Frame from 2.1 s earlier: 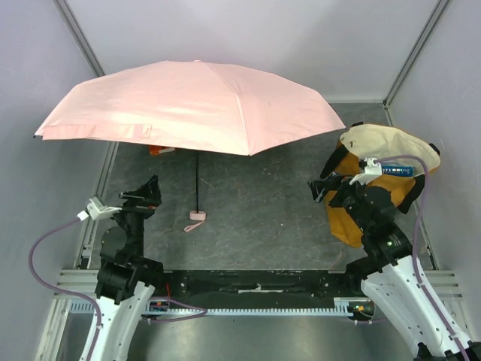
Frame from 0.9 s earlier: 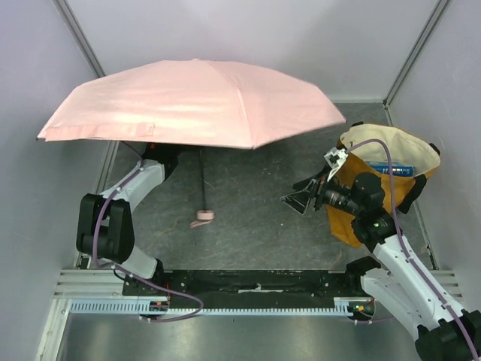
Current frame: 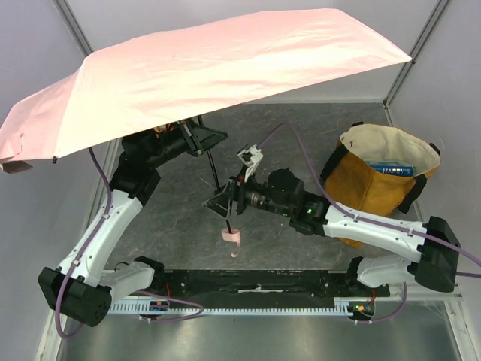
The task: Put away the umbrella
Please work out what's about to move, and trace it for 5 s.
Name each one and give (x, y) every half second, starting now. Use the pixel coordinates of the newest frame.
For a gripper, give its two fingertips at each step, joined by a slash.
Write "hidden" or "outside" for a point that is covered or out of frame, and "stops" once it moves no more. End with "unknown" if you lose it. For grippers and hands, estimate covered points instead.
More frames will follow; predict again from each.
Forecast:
pink folding umbrella: (192, 94) (167, 92) (188, 80) (210, 68) (205, 80) (199, 93) (194, 103) (205, 98) (226, 93) (234, 111) (237, 115)
robot's left gripper: (225, 134)/(226, 134) (209, 140)/(213, 137) (214, 149)/(213, 147) (244, 128)/(236, 133) (251, 122)/(252, 122) (243, 141)/(244, 141) (222, 132)/(223, 127) (228, 133)/(230, 128) (244, 141)/(244, 141) stops
robot's right gripper: (204, 201)/(215, 190) (202, 188)/(202, 188) (218, 186)/(218, 186) (215, 189)/(215, 189) (208, 192)/(214, 182) (210, 194)/(220, 187) (228, 209)/(232, 200) (228, 204)/(233, 196) (221, 204)/(229, 197) (239, 160)/(260, 157) (225, 100)/(238, 105)

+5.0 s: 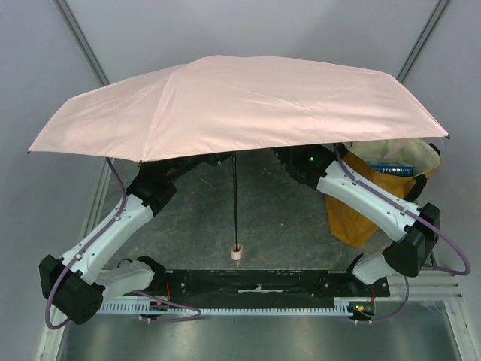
pink folding umbrella: (237, 114) (234, 115) (232, 116) (229, 113) (228, 95) (229, 86) (228, 97) (221, 108) (219, 113) (222, 116) (228, 112)
robot's left gripper: (242, 142)/(242, 142) (241, 142)/(241, 142) (239, 139)/(239, 139) (236, 139)/(239, 140) (238, 182)/(242, 183) (240, 186)/(240, 186) (244, 183)/(244, 183) (236, 171)/(236, 171) (233, 174)/(233, 174) (235, 174)/(235, 174) (230, 176)/(235, 175)
robot's right gripper: (225, 98)/(238, 103) (225, 79)/(232, 83) (221, 78)/(225, 80) (221, 79)/(223, 80) (225, 67)/(226, 68) (227, 73)/(228, 71) (227, 96)/(229, 97) (223, 149)/(223, 149) (224, 148)/(230, 151) (208, 123)/(219, 129) (212, 124)/(214, 125)

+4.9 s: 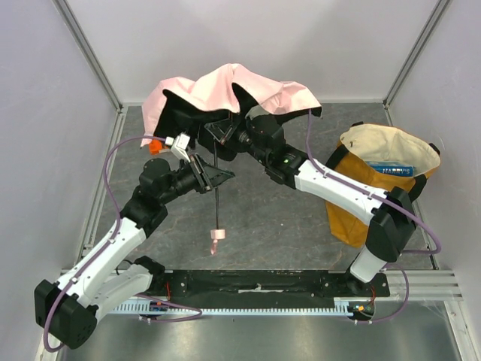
pink folding umbrella: (228, 113) (234, 112) (238, 118) (236, 131) (231, 144) (238, 139) (253, 131) (250, 162) (247, 178) (247, 178) (240, 177)
robot's left gripper: (231, 174)/(234, 174) (237, 202)/(237, 202) (239, 211)/(239, 211) (235, 210)/(235, 210) (230, 191)/(230, 191) (220, 192)/(227, 196) (190, 204)/(196, 212) (196, 164)/(211, 167) (208, 154)/(219, 173) (234, 144)/(243, 162) (242, 150)/(243, 154)
robot's right gripper: (211, 125)/(213, 125) (217, 116)/(220, 117) (225, 129)/(227, 130) (226, 139)/(228, 140) (214, 156)/(216, 157) (228, 154)/(231, 154) (241, 152)/(244, 150) (238, 174)/(238, 169) (240, 185)/(240, 180) (238, 185)/(238, 180) (238, 194)/(236, 179)

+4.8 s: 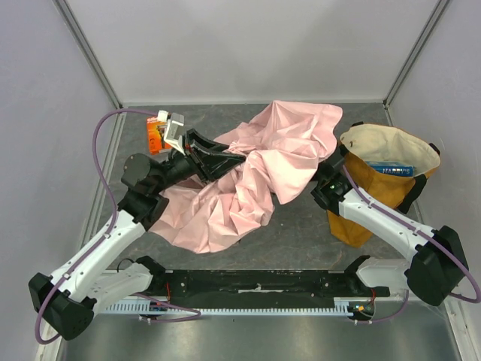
pink folding umbrella: (247, 176) (226, 180) (211, 185) (213, 193) (216, 200) (219, 199) (221, 198) (222, 200) (222, 205) (220, 208) (215, 212)
robot's left gripper: (243, 150)/(245, 155) (217, 139)/(221, 142) (203, 142)/(208, 142) (205, 148)/(210, 149) (212, 153)/(216, 156) (213, 158)/(216, 163) (214, 157)/(218, 160) (221, 159)/(224, 162) (221, 163)/(224, 167) (224, 166)/(226, 170) (228, 170)/(231, 173)
robot's right gripper: (238, 187)/(237, 182) (253, 198)/(269, 189) (257, 178)/(266, 163) (244, 204)/(253, 195) (272, 214)/(290, 198) (285, 198)/(295, 192) (267, 193)/(280, 176) (236, 182)/(237, 181) (227, 185)/(241, 169) (267, 171)/(272, 166) (226, 175)/(229, 172)

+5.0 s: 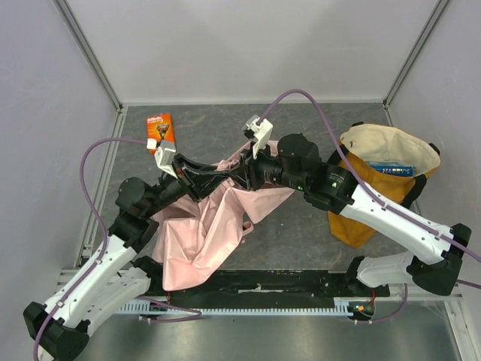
pink folding umbrella: (214, 213) (216, 214) (218, 215) (218, 218) (217, 219) (216, 221) (215, 222) (209, 225) (221, 222) (234, 210) (237, 206)
robot's left gripper: (228, 169)/(230, 173) (227, 171)/(229, 175) (226, 173)/(228, 177) (227, 172)/(229, 176) (228, 173)/(230, 176) (229, 177)/(231, 182) (231, 185)/(232, 191) (233, 187)/(233, 193) (209, 159)/(216, 181) (185, 177)/(202, 187) (211, 195)/(211, 196)
robot's right gripper: (225, 175)/(229, 170) (250, 188)/(269, 163) (254, 183)/(272, 158) (249, 193)/(257, 172) (228, 206)/(237, 182) (224, 198)/(232, 182) (225, 204)/(236, 178) (216, 203)/(218, 197) (232, 211)/(232, 211) (252, 199)/(252, 199) (256, 196)/(256, 196)

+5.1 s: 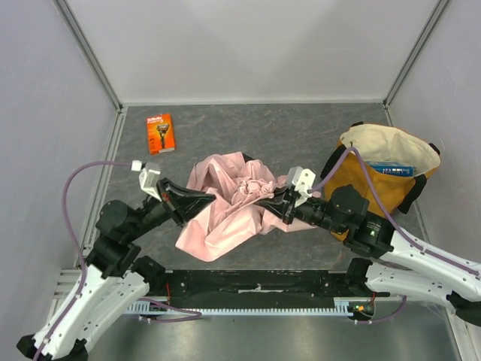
pink folding umbrella: (237, 205) (248, 199) (258, 214) (254, 211) (249, 207) (249, 203) (251, 203) (253, 207) (251, 210) (250, 211) (249, 205)
robot's left gripper: (215, 194)/(215, 194) (243, 185)/(247, 193) (194, 165)/(207, 175) (256, 185)/(257, 189) (222, 177)/(228, 201) (218, 176)/(231, 196) (238, 172)/(249, 195) (245, 181)/(250, 208) (240, 177)/(247, 204) (256, 183)/(254, 211) (256, 178)/(258, 194)
robot's right gripper: (255, 196)/(255, 196) (255, 198)/(255, 198) (271, 212)/(271, 212) (259, 209)/(259, 209) (259, 197)/(259, 197) (256, 194)/(256, 194) (255, 197)/(255, 197) (254, 204)/(254, 204) (251, 206)/(251, 206) (248, 207)/(248, 207) (243, 197)/(243, 197)

